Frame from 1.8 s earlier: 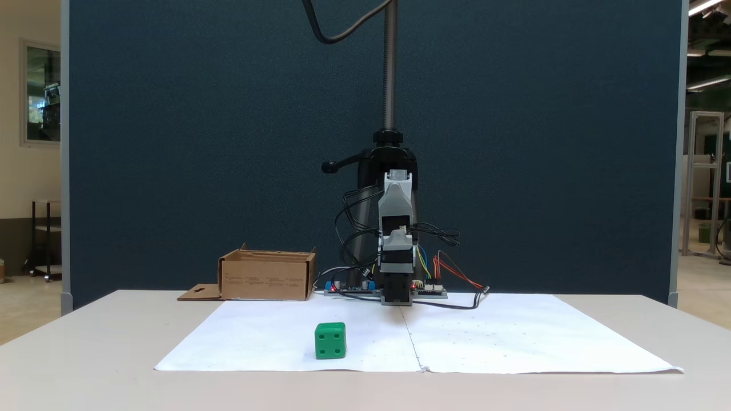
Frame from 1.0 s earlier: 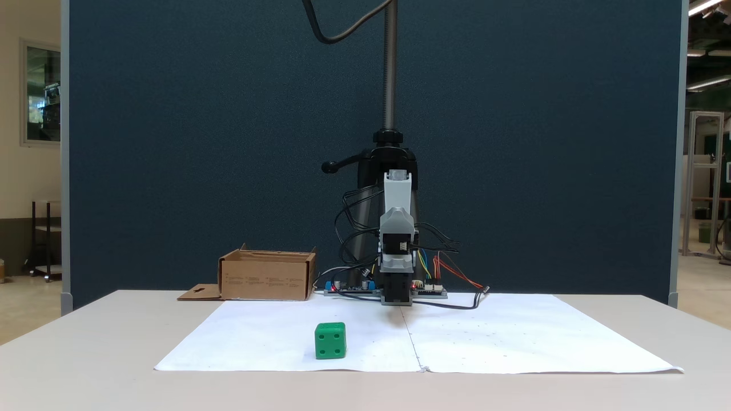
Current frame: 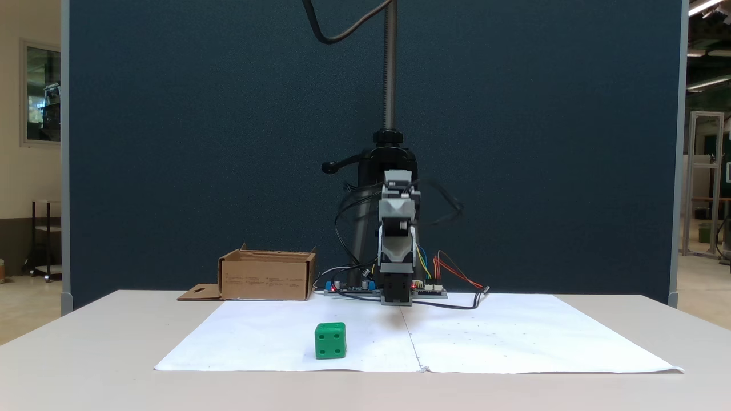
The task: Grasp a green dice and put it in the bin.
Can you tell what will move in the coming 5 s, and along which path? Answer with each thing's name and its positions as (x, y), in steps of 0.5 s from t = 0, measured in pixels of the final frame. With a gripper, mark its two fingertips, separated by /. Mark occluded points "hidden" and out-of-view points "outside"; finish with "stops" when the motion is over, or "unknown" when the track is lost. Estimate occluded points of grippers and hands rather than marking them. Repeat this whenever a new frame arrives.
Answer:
gripper: (400, 213)/(400, 248) (385, 163)/(387, 197) (386, 191)/(389, 208) (375, 209)/(377, 218) (353, 224)/(357, 233) (340, 242)/(345, 248) (334, 262)/(338, 264) (331, 286)/(335, 283) (336, 297)/(338, 292) (332, 304)/(339, 297) (329, 322)/(337, 311)

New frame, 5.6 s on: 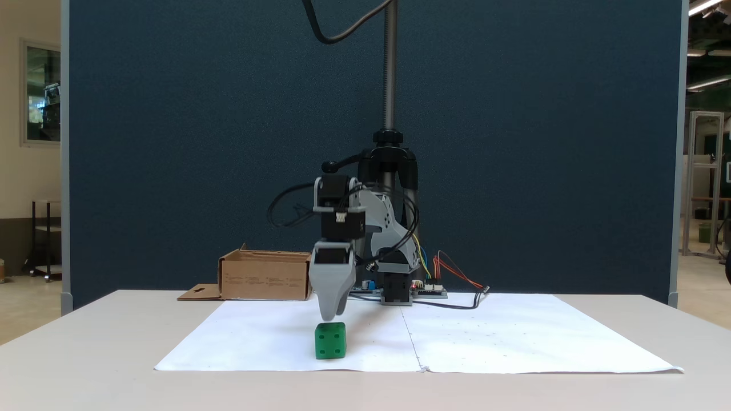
gripper: (327, 325)/(336, 313) (327, 329)/(336, 315) (326, 333)/(335, 318) (328, 336)/(333, 321) (329, 339)/(333, 323) (329, 342)/(332, 328) (329, 348)/(332, 334) (326, 355)/(330, 341) (319, 354)/(324, 343) (320, 363)/(326, 350) (321, 366)/(326, 355)

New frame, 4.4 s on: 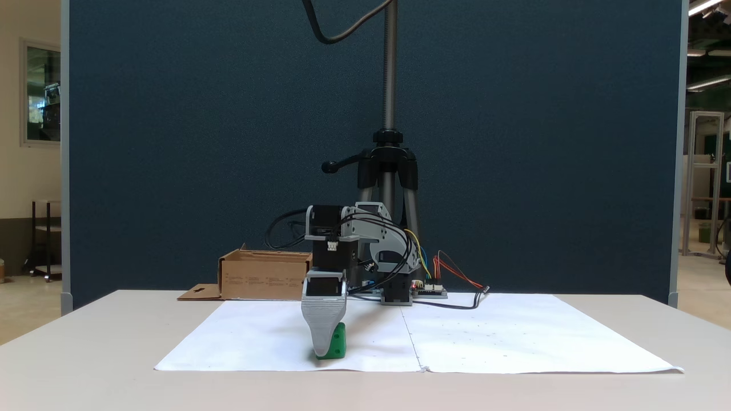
green dice: (330, 340) (330, 340) (330, 340) (327, 339) (322, 265) (293, 218) (268, 207) (267, 213) (267, 226) (266, 234) hidden
gripper: (319, 358)/(325, 346) (321, 366)/(326, 353) (320, 363)/(323, 356) (317, 363)/(324, 356) (305, 276)/(316, 277) (273, 206)/(287, 214) (245, 217)/(262, 221) (249, 222)/(265, 226) (251, 237)/(266, 240) (248, 241)/(266, 244) (236, 237)/(267, 243)

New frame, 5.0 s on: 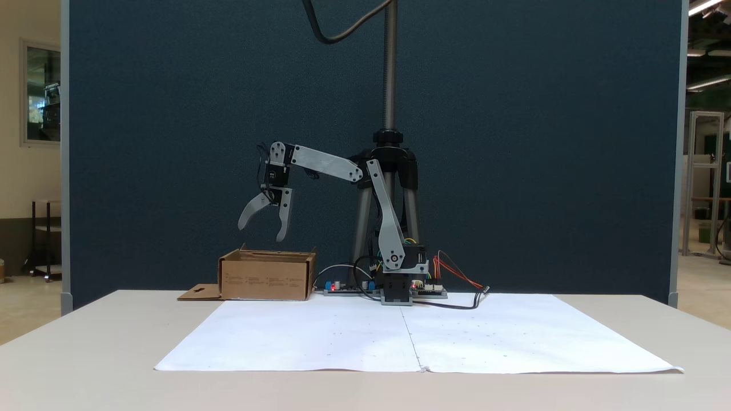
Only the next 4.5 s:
gripper: (236, 237)/(267, 243) (216, 223)/(251, 234) (256, 179)/(282, 205) (368, 165)/(375, 201) (396, 198)/(398, 234) (398, 249)/(400, 282) (399, 253)/(401, 288) (400, 205)/(402, 243) (399, 181)/(402, 216) (399, 181)/(402, 216)

